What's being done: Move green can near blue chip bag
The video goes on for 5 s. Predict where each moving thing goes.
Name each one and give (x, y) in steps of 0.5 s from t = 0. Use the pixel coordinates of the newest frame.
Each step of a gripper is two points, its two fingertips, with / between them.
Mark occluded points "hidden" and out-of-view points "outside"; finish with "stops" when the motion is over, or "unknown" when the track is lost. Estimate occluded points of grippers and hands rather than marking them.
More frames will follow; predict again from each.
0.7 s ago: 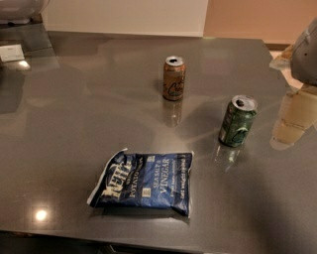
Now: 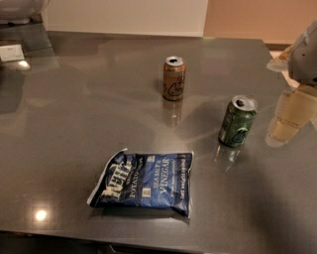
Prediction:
green soda can: (237, 122) (237, 122) (237, 122) (237, 122) (237, 121) (233, 119) (222, 119) (211, 118) (202, 121) (197, 124) (194, 125)
robot gripper: (268, 66)/(272, 143) (259, 72)/(261, 141) (249, 77)/(250, 138) (244, 84)/(246, 138) (240, 93)/(241, 130) (235, 97)/(235, 123) (223, 96)/(224, 122) (212, 95)/(214, 122) (203, 97)/(205, 124) (196, 100)/(200, 127) (194, 101)/(198, 128)

